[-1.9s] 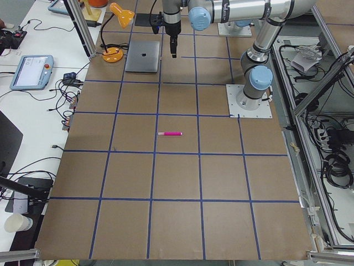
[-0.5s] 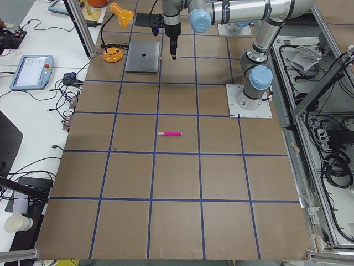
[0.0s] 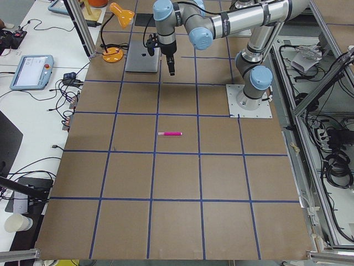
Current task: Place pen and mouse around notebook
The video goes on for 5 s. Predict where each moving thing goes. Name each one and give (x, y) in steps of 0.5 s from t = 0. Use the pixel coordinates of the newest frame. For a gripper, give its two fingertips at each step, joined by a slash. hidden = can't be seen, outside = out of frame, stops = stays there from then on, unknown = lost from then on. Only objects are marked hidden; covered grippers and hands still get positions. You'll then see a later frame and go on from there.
pink pen: (170, 134) (170, 134) (170, 134) (170, 134) (170, 134) (170, 134) (170, 134) (169, 133) (168, 132) (166, 130) (161, 120)
white computer mouse: hidden hidden (176, 7) (176, 7) (176, 7) (176, 7) (176, 7) (173, 6) (163, 4) (153, 3) (149, 14)
robot's left gripper: (172, 77)/(171, 65) (169, 99)/(167, 85) (166, 121)/(165, 108) (168, 133)/(166, 119) (167, 136)/(166, 123) (167, 137)/(167, 126) (168, 136)/(168, 128) (168, 136)/(168, 130) (168, 134)/(168, 132) (164, 131)/(164, 129) (159, 122)/(158, 120)
robot's right gripper: (164, 0)/outside outside outside (171, 2)/outside (175, 6)/outside (177, 10)/(178, 3) (177, 10)/(178, 4) (176, 8)/(177, 4) outside (155, 6)/(156, 1) (151, 17)/(152, 12)

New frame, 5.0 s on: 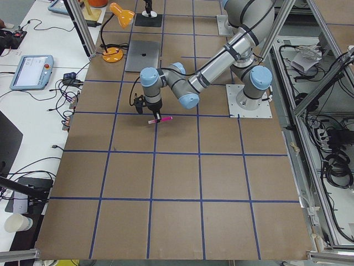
pink pen: (160, 120) (156, 96) (160, 80) (164, 65) (168, 57) (170, 55) stops
robot's left gripper: (159, 122)/(158, 120) (155, 99)/(154, 98) (158, 77)/(157, 76) (164, 64)/(162, 63) (169, 58)/(167, 58) (172, 57)/(170, 57) (173, 57)/(171, 56) (174, 57)/(170, 57) (173, 59)/(162, 55) (161, 66)/(154, 58) (155, 64)/(153, 55)
robot's right gripper: (151, 17)/(152, 12) (151, 21)/(152, 16) (149, 20)/(151, 13) (146, 11)/(148, 4) (151, 2)/outside outside outside outside outside outside outside

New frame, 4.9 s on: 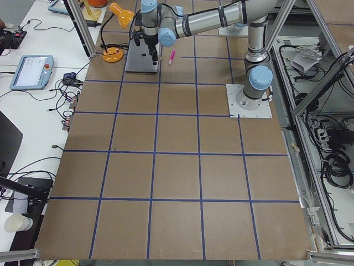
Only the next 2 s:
robot's left gripper: (155, 65)/(152, 55) (158, 59)/(157, 49) (164, 54)/(163, 43) (167, 54)/(168, 43) (168, 53)/(170, 42)

